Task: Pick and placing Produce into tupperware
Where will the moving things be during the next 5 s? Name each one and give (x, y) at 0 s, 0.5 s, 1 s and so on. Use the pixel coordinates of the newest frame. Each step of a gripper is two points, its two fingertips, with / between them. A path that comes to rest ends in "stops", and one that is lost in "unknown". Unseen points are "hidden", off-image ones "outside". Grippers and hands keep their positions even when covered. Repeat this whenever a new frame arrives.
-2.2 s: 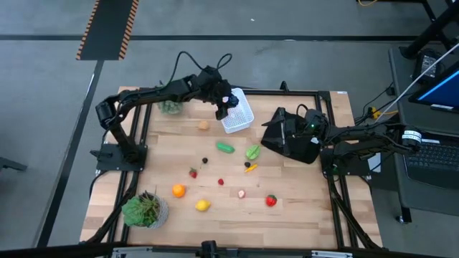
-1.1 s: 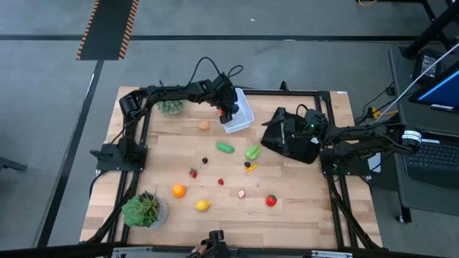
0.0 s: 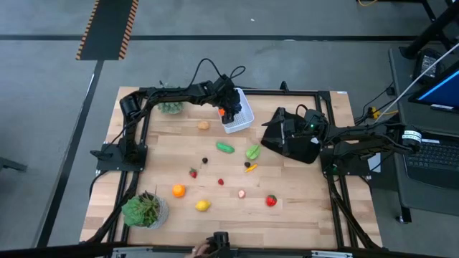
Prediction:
dark purple grapes: (235, 109) (238, 114) (241, 120) stops
robot's left gripper: (237, 103)/(238, 113) (237, 103)/(239, 113) (236, 102)/(237, 114) (235, 101)/(236, 114) (221, 107)/(223, 120) (209, 117)/(211, 129) (203, 115)/(206, 127) (203, 120)/(205, 132) stops

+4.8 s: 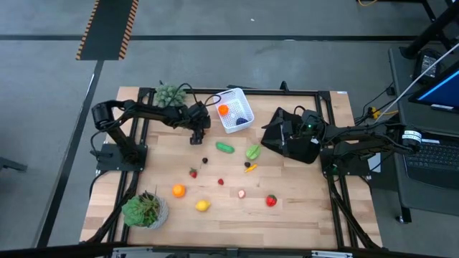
tan potato: hidden hidden hidden hidden hidden (213, 115) (219, 116) (223, 113) (224, 105) (227, 97) (230, 94)
robot's left gripper: (205, 122)/(205, 134) (205, 122)/(205, 132) (203, 121)/(203, 129) (202, 120)/(203, 127) (210, 114)/(211, 122) (218, 110)/(218, 119) (222, 113)/(222, 121) (226, 110)/(227, 118) (226, 100)/(228, 108) (227, 93)/(230, 101) (231, 91)/(232, 99)

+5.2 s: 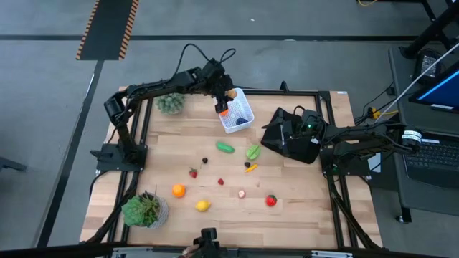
tan potato: (231, 94) (232, 95) (233, 101) (234, 106) (236, 105) stops
robot's left gripper: (231, 92)/(232, 99) (232, 94)/(233, 102) (234, 104)/(235, 110) (234, 103)/(235, 111) (235, 96)/(236, 104) (238, 95)/(238, 104) (231, 98)/(231, 107) (203, 103)/(205, 112) (200, 121)/(201, 130) (201, 126)/(201, 135) (200, 127)/(201, 137)
robot's right gripper: (262, 140)/(261, 128) (262, 140)/(261, 128) (262, 141)/(261, 129) (262, 141)/(261, 129) (262, 141)/(261, 129) (262, 140)/(261, 128) (262, 141)/(261, 129) (261, 140)/(260, 128) (260, 141)/(257, 130) (254, 151)/(250, 140) (254, 152)/(249, 141)

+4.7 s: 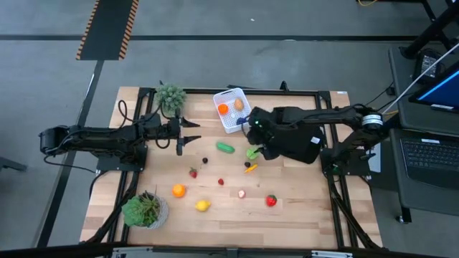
robot's right gripper: (255, 153)/(250, 143) (253, 152)/(249, 141) (253, 151)/(249, 141) (256, 154)/(251, 144) (258, 157)/(252, 148) (257, 159)/(252, 149) (258, 159)/(252, 149) (257, 158)/(252, 150) (257, 158)/(253, 150) (249, 156)/(246, 147) (248, 136)/(247, 126)

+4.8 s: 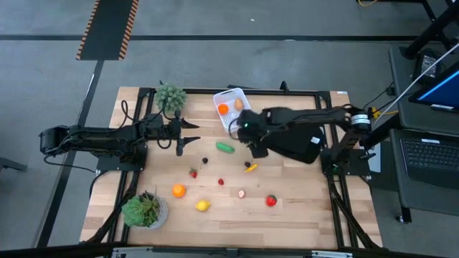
light green cabbage: hidden hidden hidden (251, 125) (250, 118) (237, 104) (232, 96) (232, 94) (233, 93) (235, 95) (234, 101)
robot's right gripper: (247, 146)/(245, 136) (248, 128)/(247, 118) (245, 129)/(244, 119) (246, 130)/(245, 120) (244, 123)/(245, 112) (231, 111)/(232, 101) (222, 99)/(224, 90) (226, 100)/(227, 91) (233, 99)/(235, 90) (235, 99)/(237, 90) (232, 109)/(234, 101)

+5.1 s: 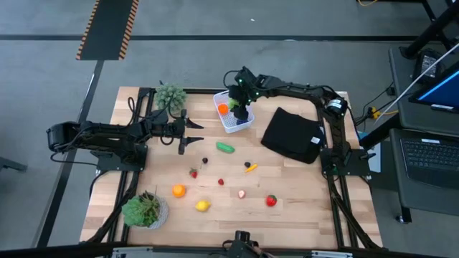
light green cabbage: (234, 103) (230, 110) (229, 115) stops
robot's left gripper: (204, 129)/(204, 138) (204, 129)/(204, 138) (204, 128)/(204, 138) (204, 128)/(204, 137) (205, 132)/(204, 141) (203, 141)/(203, 151) (192, 158)/(192, 168) (188, 168)/(191, 177) (188, 170)/(194, 178) stops
robot's right gripper: (230, 112)/(232, 104) (228, 117)/(229, 108) (228, 115)/(229, 106) (230, 120)/(230, 109) (243, 128)/(242, 115) (248, 134)/(247, 122) (248, 134)/(247, 121) (247, 132)/(247, 119) (246, 138)/(245, 125) (246, 151)/(243, 137) (246, 156)/(243, 142)

